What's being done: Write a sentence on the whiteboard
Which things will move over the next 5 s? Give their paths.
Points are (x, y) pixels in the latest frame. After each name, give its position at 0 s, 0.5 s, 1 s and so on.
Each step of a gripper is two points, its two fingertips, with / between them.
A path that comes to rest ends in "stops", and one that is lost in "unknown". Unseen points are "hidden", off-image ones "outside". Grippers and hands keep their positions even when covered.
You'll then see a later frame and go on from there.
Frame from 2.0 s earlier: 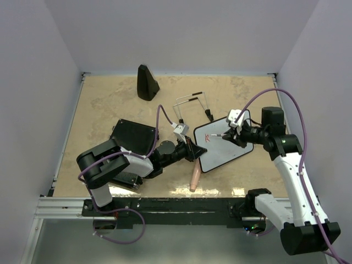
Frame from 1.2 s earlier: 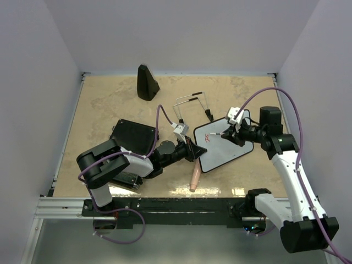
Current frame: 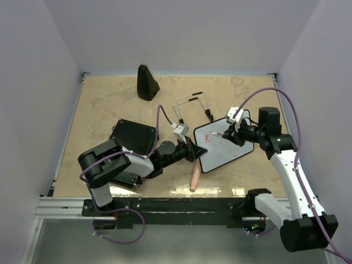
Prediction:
red-ink marker: (222, 134) (221, 135) (222, 135) (223, 137) (224, 136) (224, 133) (224, 132) (225, 132) (225, 131) (227, 133) (225, 128)
robot's right gripper: (223, 135)/(224, 133) (222, 135)/(223, 134) (223, 135)/(224, 133) (224, 139)/(224, 137) (225, 134)/(226, 132) (225, 133)/(226, 131) (226, 139)/(226, 137) (225, 135)/(226, 134) (227, 131)/(227, 130) (228, 131)/(229, 130) (226, 128)/(227, 126)

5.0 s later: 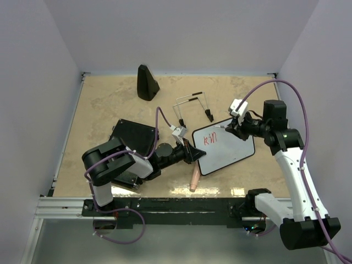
red-ink marker: (225, 128) (225, 132) (226, 133) (230, 131) (229, 127) (229, 132) (230, 136) (230, 133) stops
robot's right gripper: (227, 128)/(227, 126) (226, 133)/(227, 131) (227, 135)/(228, 133) (231, 131)/(232, 130) (230, 127)/(231, 126) (230, 133)/(231, 131) (231, 136)/(232, 135) (231, 132)/(231, 130) (230, 136)/(231, 135) (232, 136)/(233, 134) (232, 134)/(233, 132)

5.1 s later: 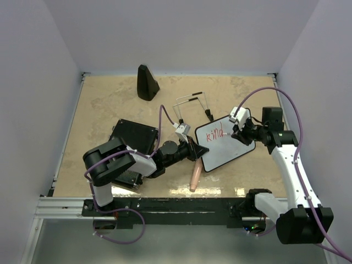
red-ink marker: (232, 134) (234, 135) (234, 130) (238, 132) (237, 135) (237, 137) (237, 139) (237, 133) stops
robot's right gripper: (232, 135)/(233, 133) (235, 135)/(236, 133) (235, 131)/(236, 129) (242, 131)/(243, 130) (239, 135)/(239, 134) (238, 133)/(239, 131) (238, 139)/(239, 138) (238, 134)/(239, 133) (240, 130)/(241, 129) (241, 137)/(242, 135) (241, 134)/(241, 133)

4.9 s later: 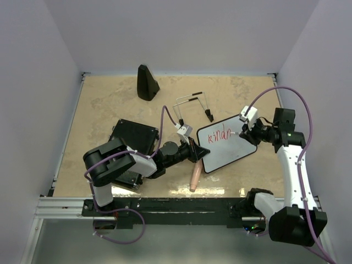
red-ink marker: (239, 134) (240, 133) (240, 131) (241, 131) (242, 131) (242, 133) (242, 132) (244, 129) (245, 129) stops
robot's right gripper: (241, 134)/(241, 133) (241, 134)/(242, 132) (241, 132)/(242, 131) (242, 133)/(243, 131) (243, 129)/(245, 128) (242, 134)/(243, 133) (245, 131)/(246, 130) (245, 129)/(246, 128) (246, 129)/(248, 128) stops

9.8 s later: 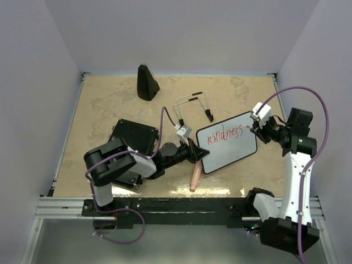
red-ink marker: (250, 128) (251, 127) (252, 126) (256, 127) (257, 127) (258, 124) (257, 125) (257, 126) (256, 127) (256, 128) (256, 132)
robot's right gripper: (252, 129)/(253, 127) (250, 130)/(252, 128) (252, 127)/(254, 126) (259, 127)/(260, 126) (259, 128)/(260, 127) (260, 124)/(261, 123) (259, 126)/(260, 125) (260, 126)/(261, 125) (258, 130)/(259, 129) stops

